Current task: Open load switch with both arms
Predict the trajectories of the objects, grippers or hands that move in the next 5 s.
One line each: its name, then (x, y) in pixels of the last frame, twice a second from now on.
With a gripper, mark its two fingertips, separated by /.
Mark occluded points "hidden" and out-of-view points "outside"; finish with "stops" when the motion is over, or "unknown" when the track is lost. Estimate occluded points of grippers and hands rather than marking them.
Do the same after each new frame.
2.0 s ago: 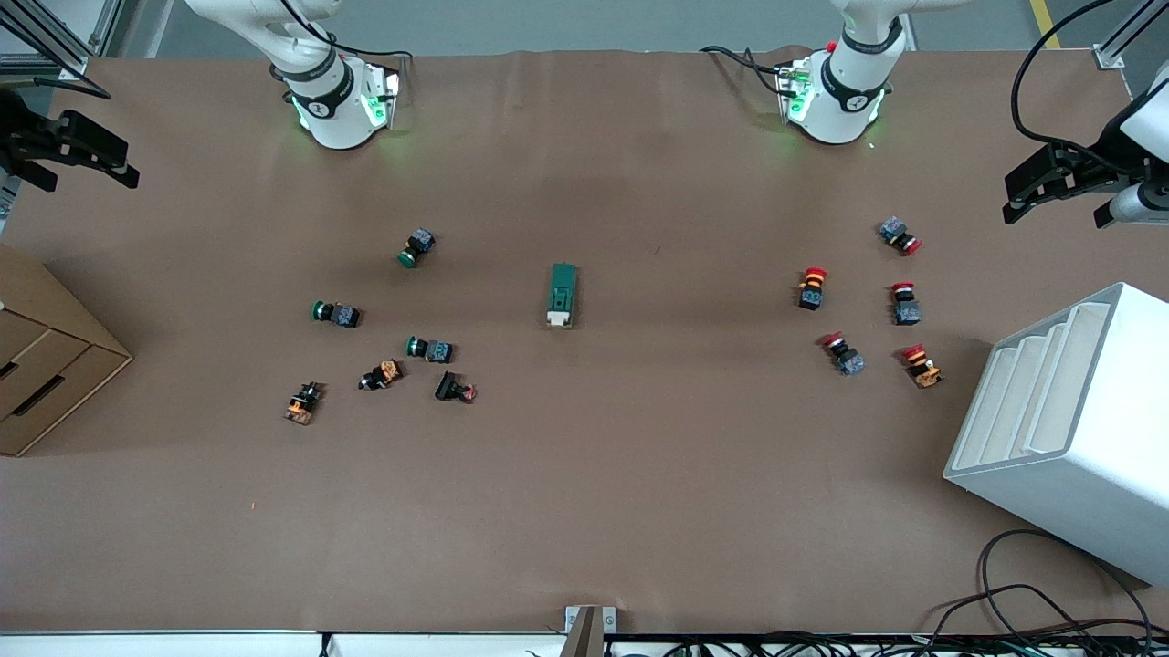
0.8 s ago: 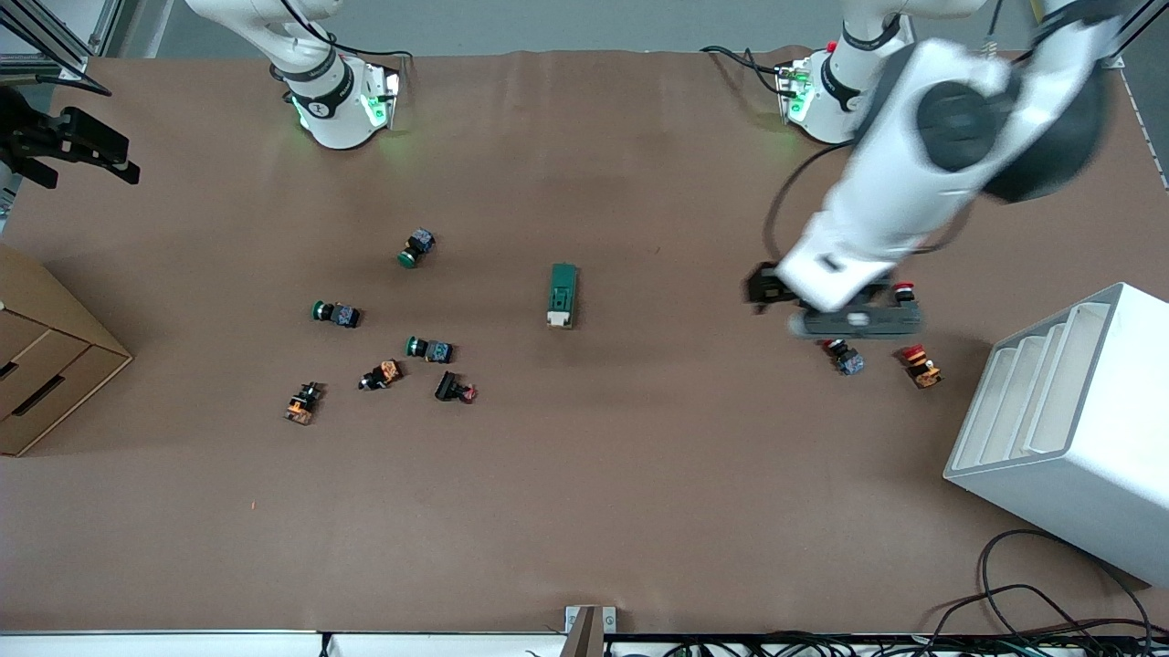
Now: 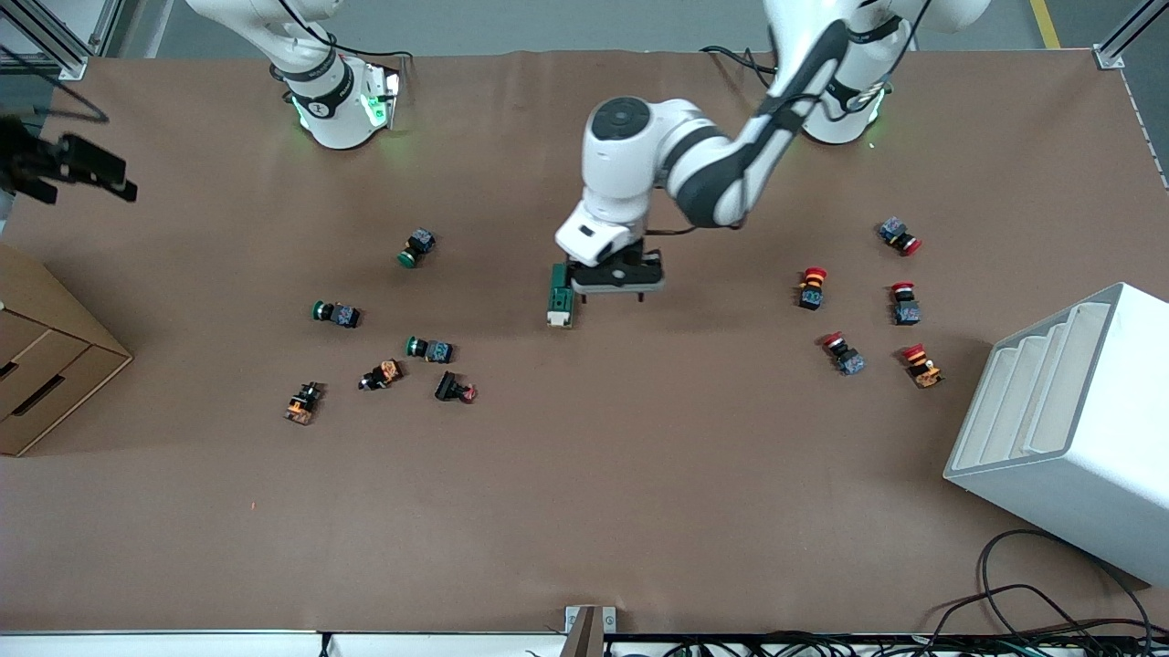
robot's left gripper: (585, 300)/(637, 298) (553, 285)/(600, 285) (538, 274)/(582, 277) stops
robot's right gripper: (53, 195)/(130, 193) (79, 265)/(147, 269) (230, 239)/(285, 276) (417, 252)/(441, 305) (499, 291)/(503, 341) (546, 284)/(549, 331) (552, 267)/(556, 313) (551, 250)/(556, 297) (551, 234)/(557, 281) (552, 227)/(559, 274) (550, 223)/(557, 268)

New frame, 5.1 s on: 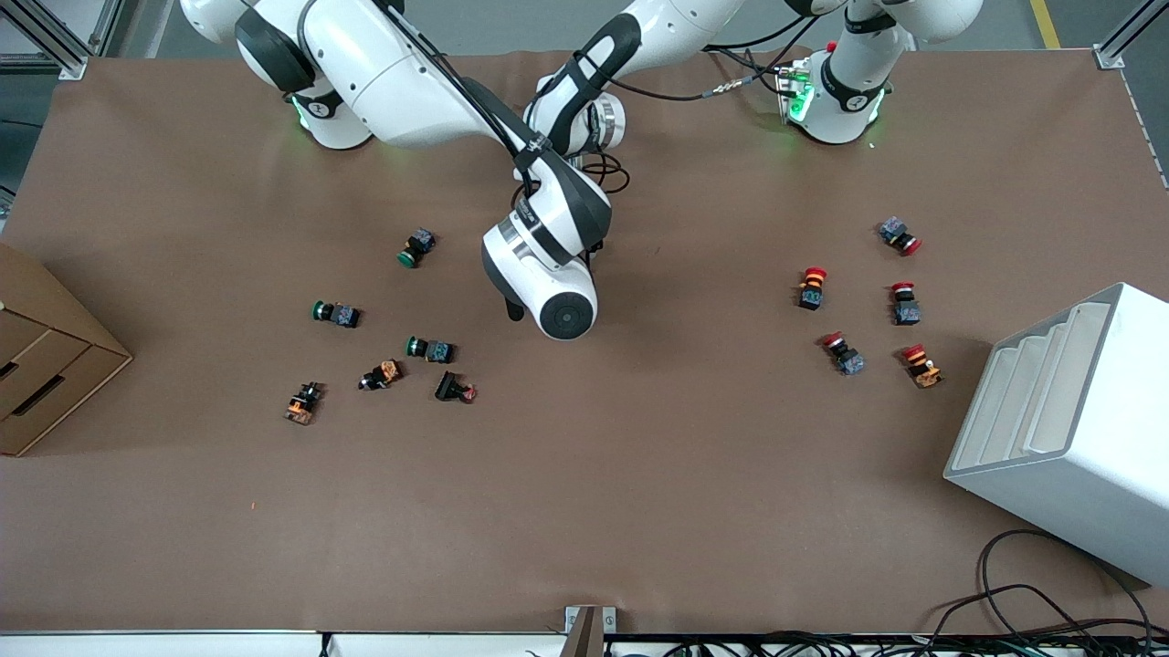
robot's left gripper: (542, 271)/(586, 271) (542, 271)/(586, 271) (542, 271)/(586, 271) (541, 272)/(585, 272) (534, 275)/(580, 272) (558, 306)/(609, 294) (684, 365)/(744, 338) (843, 370)/(915, 349) (1004, 294)/(1085, 283) (1017, 224)/(1100, 217) (994, 188)/(1074, 185)
robot's right gripper: (550, 222)/(557, 267) (549, 223)/(556, 267) (528, 248)/(542, 293) (413, 321)/(451, 361) (262, 356)/(322, 373) (121, 336)/(190, 342) (115, 304)/(187, 309) (110, 282)/(184, 287) (110, 217)/(183, 221) (78, 176)/(155, 181) (65, 176)/(140, 180)

